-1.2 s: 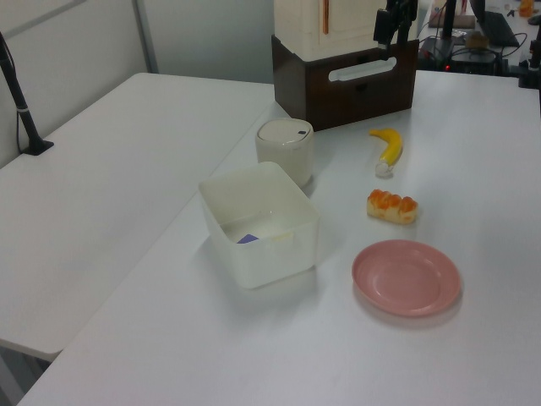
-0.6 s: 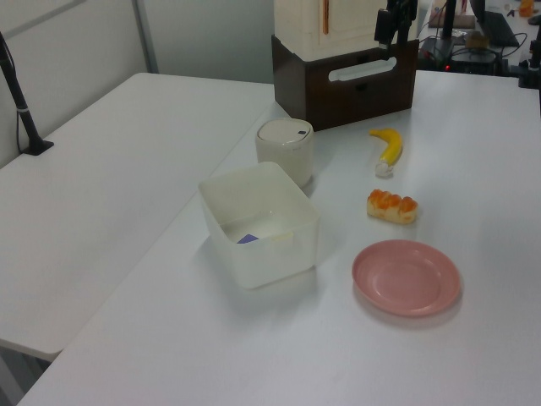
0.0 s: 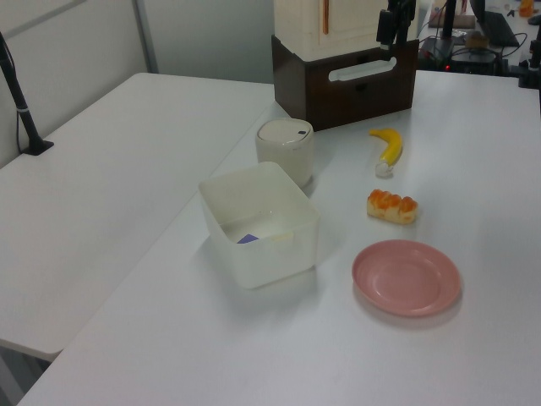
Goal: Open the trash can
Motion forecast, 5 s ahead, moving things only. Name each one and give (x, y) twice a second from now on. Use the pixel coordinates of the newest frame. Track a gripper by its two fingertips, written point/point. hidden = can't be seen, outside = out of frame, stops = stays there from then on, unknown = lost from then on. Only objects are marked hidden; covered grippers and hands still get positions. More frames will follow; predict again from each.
gripper: (400, 46)/(385, 60) (400, 49)/(386, 64) (400, 49)/(386, 64) (399, 52)/(386, 67) (370, 65)/(363, 74) (326, 78)/(326, 79) (308, 119)/(308, 119) (303, 119)/(303, 120) (303, 126)/(302, 127) (302, 126)/(302, 126) (311, 57)/(310, 57)

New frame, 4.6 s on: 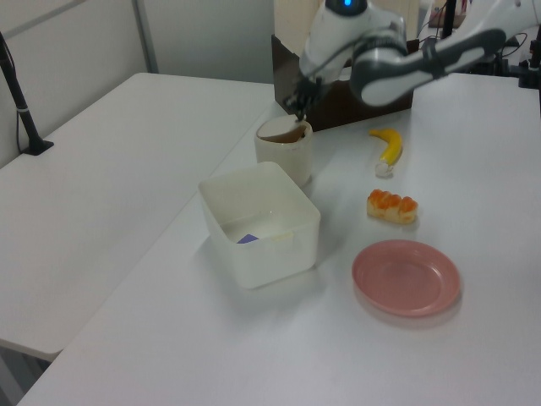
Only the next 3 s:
gripper: (299, 115)/(299, 115) (317, 48)/(316, 48) (385, 65)/(385, 65) (405, 58)/(404, 60) (391, 61)/(386, 70) (388, 48)/(378, 61) (397, 53)/(385, 65)

